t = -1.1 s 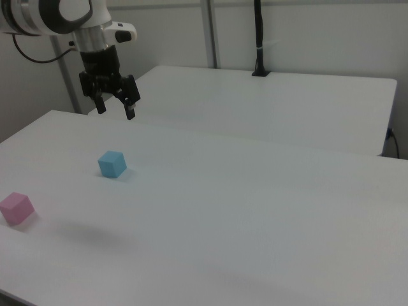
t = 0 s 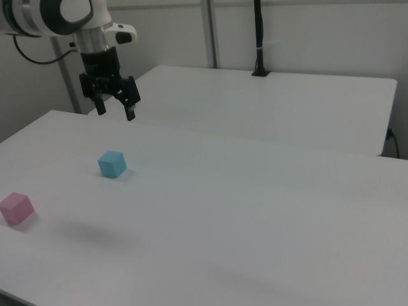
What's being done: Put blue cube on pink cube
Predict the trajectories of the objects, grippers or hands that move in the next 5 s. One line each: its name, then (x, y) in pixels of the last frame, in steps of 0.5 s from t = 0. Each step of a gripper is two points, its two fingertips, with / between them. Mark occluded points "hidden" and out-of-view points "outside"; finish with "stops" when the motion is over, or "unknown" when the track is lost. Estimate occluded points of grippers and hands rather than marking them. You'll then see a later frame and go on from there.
blue cube: (112, 164) (112, 164) (112, 164) (112, 164) (112, 164) (112, 164) (108, 149) (98, 119) (72, 106) (48, 111) hidden
gripper: (131, 119)/(105, 115) (122, 116)/(96, 112) (115, 131)/(92, 127) (124, 157)/(102, 154) (125, 157)/(103, 154) (122, 166)/(101, 165) (120, 167)/(106, 166) (109, 124)/(96, 123) (92, 106)/(78, 105) (24, 124)/(8, 123) outside

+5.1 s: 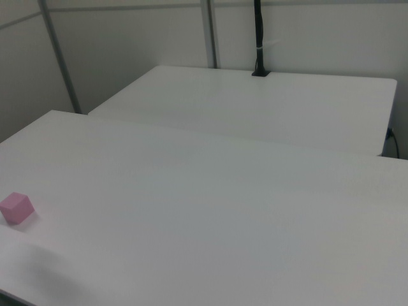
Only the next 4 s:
gripper: outside outside (1, 196)/outside (11, 196)/outside (15, 196)/outside (2, 151)/outside (26, 109)/(2, 109) (124, 105)/(97, 103) (142, 111)/(115, 108)

